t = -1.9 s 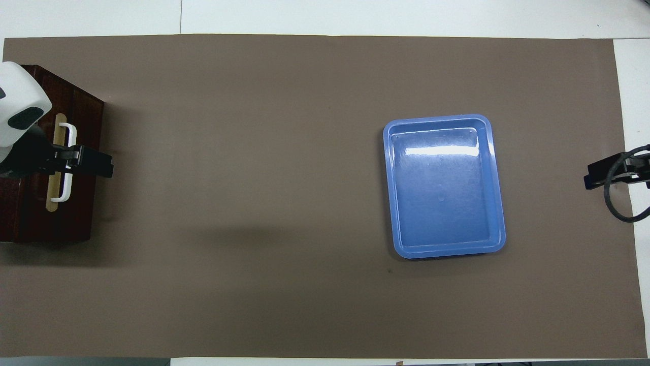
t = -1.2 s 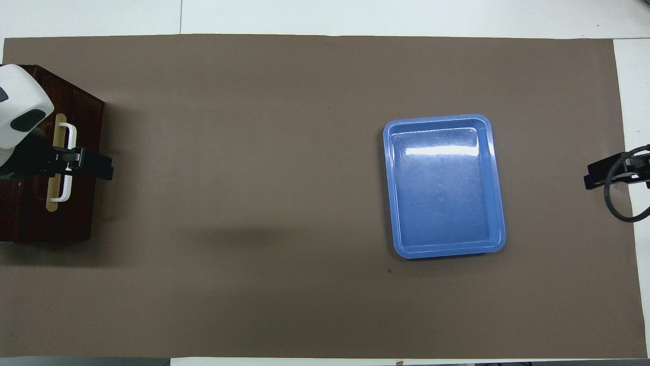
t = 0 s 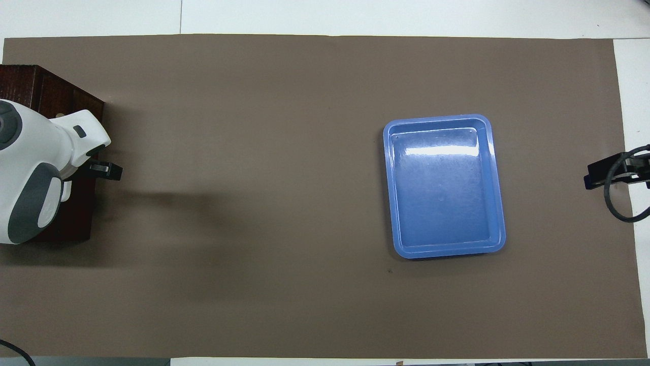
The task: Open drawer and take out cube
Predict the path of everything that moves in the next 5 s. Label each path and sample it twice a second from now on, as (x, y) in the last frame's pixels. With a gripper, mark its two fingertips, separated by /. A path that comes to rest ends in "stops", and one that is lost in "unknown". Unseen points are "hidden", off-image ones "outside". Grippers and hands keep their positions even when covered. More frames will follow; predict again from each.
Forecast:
wooden drawer with white handle: (20, 159) (20, 159) (24, 159) (36, 159) (60, 158) (72, 158) stops
robot's left gripper: (108, 172)/(61, 165) (107, 168)/(62, 161) (111, 170)/(66, 162) (130, 170)/(87, 159) (155, 176)/(114, 162) (169, 181)/(129, 165) (162, 176)/(120, 159) (126, 154)/(74, 148) (65, 133)/(20, 159) (60, 130)/(34, 172) (57, 129)/(47, 175)

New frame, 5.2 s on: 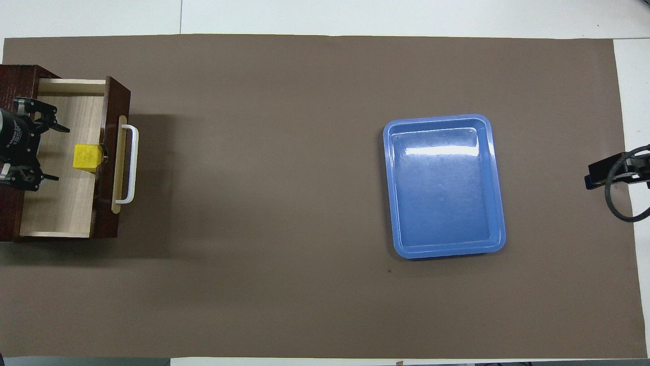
yellow cube: (87, 158) (87, 158) (87, 158) (87, 158) (77, 157) (103, 150) (206, 158) (263, 172) (269, 174) stops
robot's left gripper: (60, 130)/(51, 174) (70, 131)/(66, 173) (77, 138)/(73, 179) (78, 144)/(76, 178) (65, 144)/(63, 168) (78, 127)/(73, 156) (204, 144)/(204, 172) (251, 160)/(253, 187) stops
robot's right gripper: (649, 182)/(591, 182) (649, 182)/(591, 182) (649, 182)/(591, 182) (649, 182)/(591, 182) (649, 182)/(591, 182) (649, 182)/(591, 182) (604, 198)/(554, 186) (481, 216)/(450, 178) (375, 209)/(361, 167) (315, 202)/(309, 161) (288, 195)/(282, 153)

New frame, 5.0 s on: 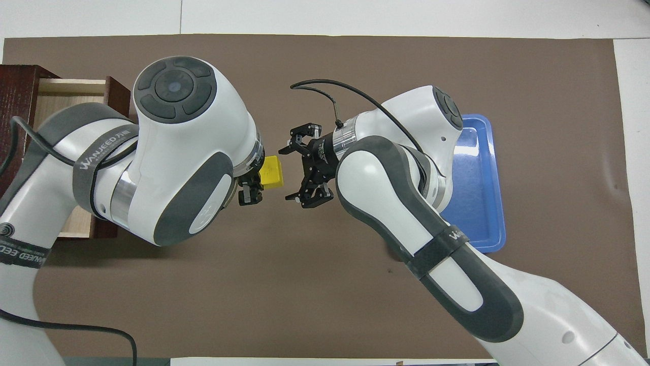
yellow cube: (268, 172) (268, 172) (269, 173) (270, 177) (271, 177) (271, 175) (271, 175) (272, 178) (271, 178) (269, 180) (289, 174)
robot's left gripper: (254, 159)/(256, 185) (254, 159)/(257, 185) (255, 160)/(257, 186) (254, 164)/(257, 190) (257, 165)/(259, 191) (256, 162)/(258, 188) (256, 162)/(258, 188) (257, 166)/(259, 192) (256, 166)/(258, 192) (250, 150)/(253, 193) (194, 133)/(190, 177)
robot's right gripper: (288, 195)/(282, 153) (284, 197)/(276, 154) (283, 204)/(274, 161) (282, 209)/(273, 166) (283, 210)/(275, 166) (281, 207)/(275, 162) (278, 205)/(273, 162) (276, 193)/(274, 166) (275, 192)/(273, 166) (273, 195)/(270, 168) (288, 190)/(285, 163)

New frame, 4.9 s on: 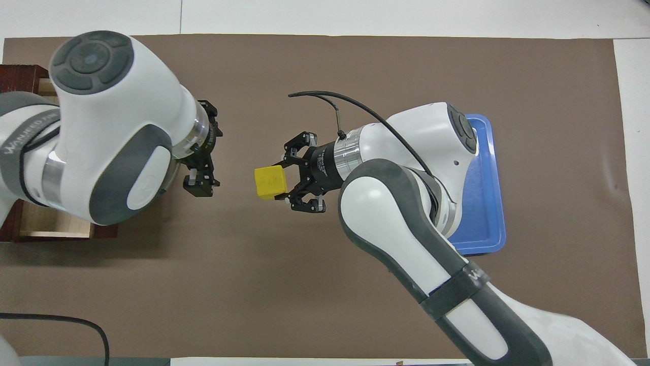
wooden drawer with white handle: (75, 158) (75, 158) (70, 160) (19, 160) stops
yellow cube: (270, 182) (353, 148) (420, 149) (447, 166) (452, 184) (454, 195) stops
robot's left gripper: (212, 134)/(211, 180) (143, 138)/(137, 180) (110, 138)/(100, 180) (43, 139)/(32, 181) (51, 128)/(35, 170) (113, 112)/(79, 151) (102, 139)/(47, 151) (83, 148)/(28, 150) (86, 158)/(31, 159) (88, 159)/(34, 159) (93, 159)/(39, 159)
robot's right gripper: (278, 195)/(275, 168) (357, 161)/(355, 135) (425, 161)/(420, 138) (452, 176)/(445, 155) (459, 189)/(452, 168) (461, 210)/(452, 190) (457, 206)/(451, 186) (462, 208)/(454, 176) (486, 196)/(469, 158) (551, 176)/(512, 153) (607, 159)/(552, 160)

